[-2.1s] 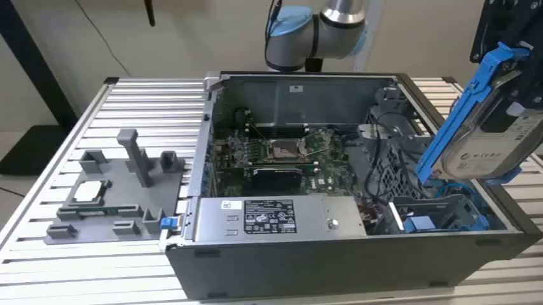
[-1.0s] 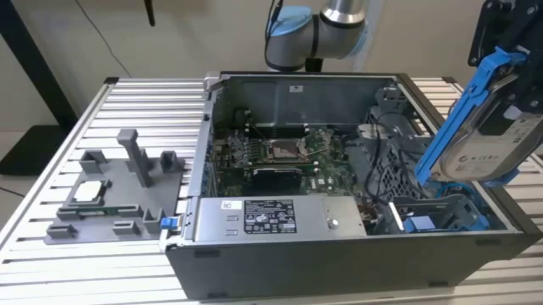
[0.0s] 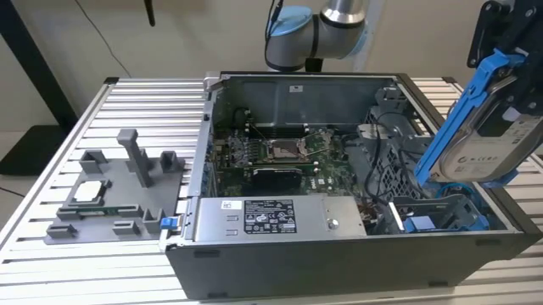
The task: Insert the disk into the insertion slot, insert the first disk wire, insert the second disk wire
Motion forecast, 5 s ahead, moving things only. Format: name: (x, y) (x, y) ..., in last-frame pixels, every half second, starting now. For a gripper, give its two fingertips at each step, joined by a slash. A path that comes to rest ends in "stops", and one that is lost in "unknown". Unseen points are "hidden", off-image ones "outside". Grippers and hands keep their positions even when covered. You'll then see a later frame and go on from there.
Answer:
hard disk in blue caddy: (494, 125) (494, 126) (493, 128) (493, 130) (492, 131) (491, 132) (490, 135) (488, 138) (486, 141) (484, 143) (483, 145)
gripper: (482, 123)/(482, 123) (481, 124)/(481, 124) (480, 126)/(480, 126) (479, 127)/(479, 127) (478, 128)/(478, 128) (477, 130)/(477, 130) (476, 132)/(476, 132) (474, 135)/(474, 135) (471, 139)/(471, 139) (469, 141)/(469, 141) (468, 144)/(468, 144)

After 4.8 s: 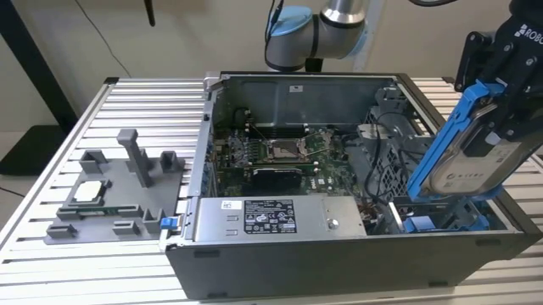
hard disk in blue caddy: (484, 145) (483, 146) (481, 148) (480, 149) (477, 150) (474, 149) (471, 149) (471, 150) (470, 153) (468, 156) (466, 160)
gripper: (468, 143)/(468, 143) (467, 145)/(467, 145) (465, 147)/(465, 147) (464, 149)/(464, 149) (463, 151)/(463, 151) (458, 150)/(458, 150) (454, 147)/(454, 147) (453, 148)/(453, 148) (453, 151)/(453, 151) (452, 155)/(452, 155) (451, 158)/(451, 158)

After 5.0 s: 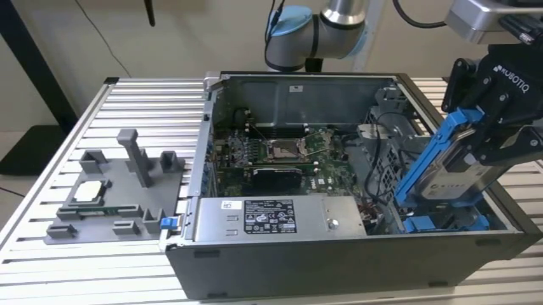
hard disk in blue caddy: (466, 160) (465, 163) (465, 166) (464, 169) (461, 173) (459, 177) (456, 181) (454, 184) (452, 187) (444, 199) (432, 218)
gripper: (451, 158)/(451, 158) (452, 161)/(452, 161) (451, 164)/(451, 164) (451, 166)/(451, 166) (450, 168)/(450, 168) (447, 172)/(447, 172) (443, 177)/(443, 177) (440, 181)/(440, 181) (439, 183)/(439, 183) (430, 150)/(464, 205) (433, 145)/(468, 201)

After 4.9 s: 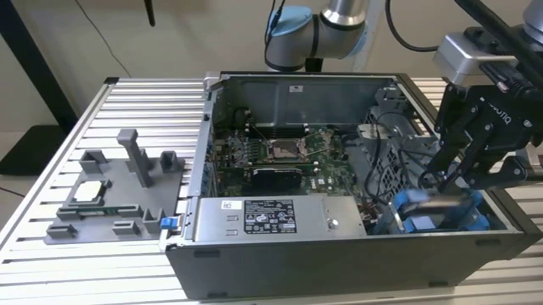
gripper: (433, 145)/(467, 201) (433, 142)/(468, 198) (432, 139)/(466, 193) (433, 136)/(467, 190) (434, 136)/(469, 189) (434, 136)/(469, 189) (434, 135)/(469, 188) (433, 133)/(467, 185) (432, 129)/(465, 179) stops

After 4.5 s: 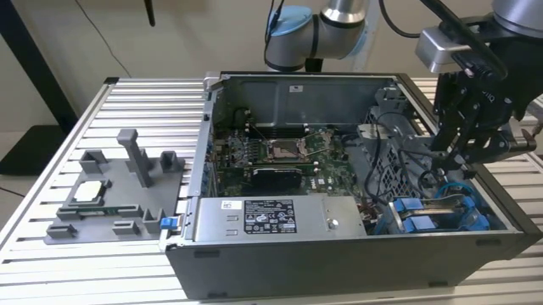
gripper: (434, 127)/(467, 176) (434, 129)/(467, 178) (432, 131)/(465, 180) (432, 131)/(464, 180) (431, 131)/(463, 180) (430, 131)/(462, 180) (441, 160)/(441, 160) stops

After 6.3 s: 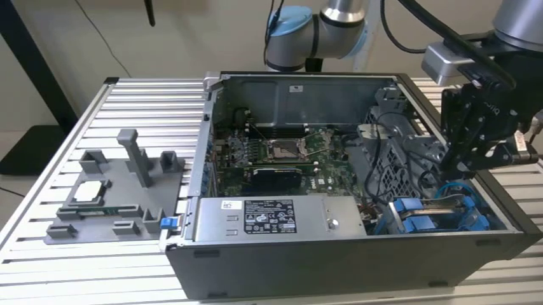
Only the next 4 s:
gripper: (452, 170)/(452, 170) (454, 173)/(454, 173) (455, 175)/(455, 175) (455, 175)/(455, 175) (455, 175)/(455, 175) (452, 176)/(452, 176) (450, 176)/(450, 176) (452, 177)/(452, 177) (456, 181)/(456, 181)

